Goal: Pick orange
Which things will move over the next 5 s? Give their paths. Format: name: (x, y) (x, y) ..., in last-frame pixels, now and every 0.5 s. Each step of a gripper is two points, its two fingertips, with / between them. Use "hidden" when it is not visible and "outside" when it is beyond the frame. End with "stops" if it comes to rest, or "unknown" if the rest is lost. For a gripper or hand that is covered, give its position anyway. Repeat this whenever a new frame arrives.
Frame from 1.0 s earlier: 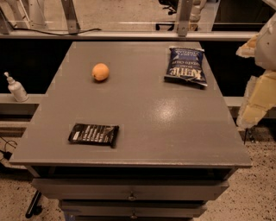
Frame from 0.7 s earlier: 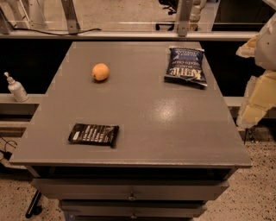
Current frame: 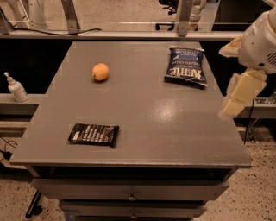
robot gripper: (223, 117)/(220, 52) (197, 109)/(198, 51) (182, 103)/(185, 50) (173, 100)/(177, 48) (157, 98)/(163, 49) (137, 96)/(147, 52) (114, 93)/(128, 52) (102, 88)/(119, 51) (94, 87)/(112, 53) (94, 82)/(108, 56) (94, 77)/(104, 59)

